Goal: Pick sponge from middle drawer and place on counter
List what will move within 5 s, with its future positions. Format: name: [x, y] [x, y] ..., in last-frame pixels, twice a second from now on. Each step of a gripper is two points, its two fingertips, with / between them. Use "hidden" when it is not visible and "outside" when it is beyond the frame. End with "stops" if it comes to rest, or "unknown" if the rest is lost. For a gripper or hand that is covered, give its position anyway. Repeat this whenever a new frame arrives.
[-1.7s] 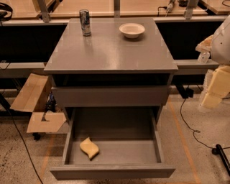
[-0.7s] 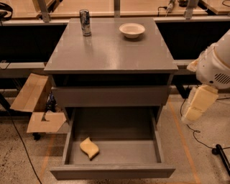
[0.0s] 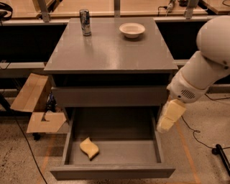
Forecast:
robot gripper with cream fingers: [161, 131]/[159, 124] [156, 134]/[155, 128] [151, 138]/[150, 131] [143, 140]/[143, 134] [132, 138]/[132, 133] [123, 140]/[123, 135] [118, 141]/[118, 137] [112, 143]/[112, 139] [105, 148]/[105, 144] [98, 149]/[98, 145] [94, 151]/[94, 147]

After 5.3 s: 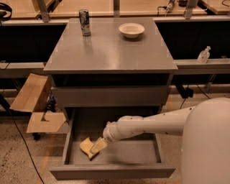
yellow sponge: [89, 148] [89, 148] [89, 148] [89, 148] [89, 148] [90, 148] [91, 146] [91, 146] [93, 143] [94, 137] [97, 135]
robot gripper with cream fingers: [92, 152]/[92, 148] [90, 153]/[90, 149] [87, 155]/[87, 150] [84, 155]/[84, 150] [81, 155]/[82, 149] [81, 151]/[83, 145] [83, 147]/[84, 143] [84, 146]/[84, 143] [85, 143]/[86, 141] [86, 137]/[86, 134] [88, 135]/[88, 132]

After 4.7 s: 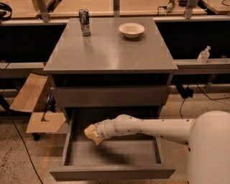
yellow sponge: [95, 135] [98, 135] [105, 134] [116, 128] [130, 115] [138, 94] [142, 87] [145, 82] [151, 72] [141, 58] [132, 52]
robot gripper with cream fingers: [86, 134]/[87, 131] [89, 135]/[89, 132] [95, 135]/[95, 131] [104, 131]/[104, 127] [117, 118]/[117, 113] [125, 98]/[124, 93] [129, 90]/[128, 86] [132, 86]/[131, 81] [137, 75]/[136, 70] [128, 61]/[128, 56] [120, 55]/[119, 50]

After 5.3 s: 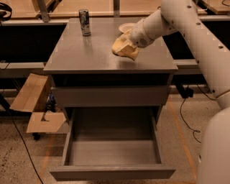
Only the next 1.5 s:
yellow sponge: [126, 50] [119, 50] [115, 52] [112, 54]
robot gripper with cream fingers: [115, 52]/[115, 48] [109, 52]/[108, 48] [105, 55]/[104, 51] [102, 57]/[102, 54]

